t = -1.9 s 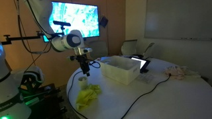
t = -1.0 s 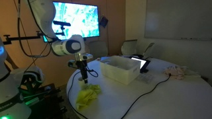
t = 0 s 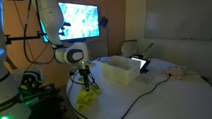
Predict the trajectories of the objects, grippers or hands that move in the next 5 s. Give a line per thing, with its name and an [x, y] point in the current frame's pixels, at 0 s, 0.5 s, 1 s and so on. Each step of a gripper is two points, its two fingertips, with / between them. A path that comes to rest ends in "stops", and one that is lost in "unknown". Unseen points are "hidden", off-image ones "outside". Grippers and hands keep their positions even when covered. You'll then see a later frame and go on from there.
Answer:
yellow cloth: [87, 96] [87, 96] [87, 96] [88, 96] [91, 93] [93, 87] [94, 77] [95, 67] [97, 61] [101, 57] [107, 53]
gripper: [88, 91]/[87, 85] [87, 94]/[86, 89] [86, 95]/[86, 92] [88, 93]/[87, 92] [91, 89]/[91, 89] [96, 77]/[96, 77] [97, 66]/[97, 65] [96, 57]/[96, 57] [98, 51]/[98, 50] [102, 48]/[102, 47] [109, 44]/[109, 43]

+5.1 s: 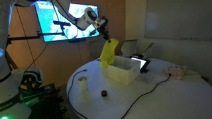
yellow cloth: [109, 53] [114, 50] [117, 50] [119, 67] stops
gripper: [110, 42]/[110, 42] [116, 39]/[116, 39] [118, 40]/[118, 40] [116, 44]/[118, 43] [114, 48]/[117, 46] [110, 61]/[112, 60] [102, 78]/[104, 76] [96, 88]/[97, 83] [94, 92]/[96, 85] [97, 96]/[99, 88] [100, 98]/[101, 90]

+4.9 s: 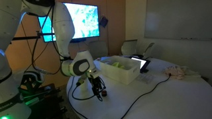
gripper: [100, 97]/[101, 89] [101, 100]/[102, 92] [103, 99]/[105, 91] [106, 98]/[108, 90] [107, 99]/[108, 90] [107, 100]/[108, 92] [108, 101]/[109, 92] [108, 101]/[109, 93] [108, 101]/[109, 93] [104, 104]/[106, 96] [104, 104]/[105, 97]

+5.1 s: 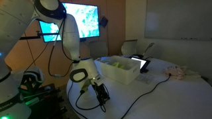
small dark brown jar: [106, 97] [105, 97] [105, 96] [101, 90] [95, 82] [89, 74] [82, 72] [78, 71] stops
gripper: [105, 104]/[105, 98] [105, 101]/[105, 100] [104, 101]/[104, 99] [102, 94]/[102, 93] [96, 84]/[96, 83] [90, 76]/[90, 75] [83, 74]/[82, 74] [79, 75]/[79, 74] [77, 73]/[76, 73] [77, 73]/[77, 73] [79, 73]/[78, 73]

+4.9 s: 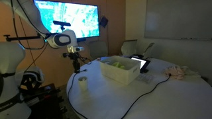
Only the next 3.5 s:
small dark brown jar: [77, 71] [79, 73] [81, 75] [83, 76] [84, 78] [83, 79] stops
gripper: [78, 73]/[78, 73] [80, 75]/[80, 75] [82, 76]/[82, 76] [84, 78]/[84, 78] [86, 78]/[85, 78] [87, 78]/[83, 77] [86, 70]/[83, 70] [82, 60]/[78, 60]

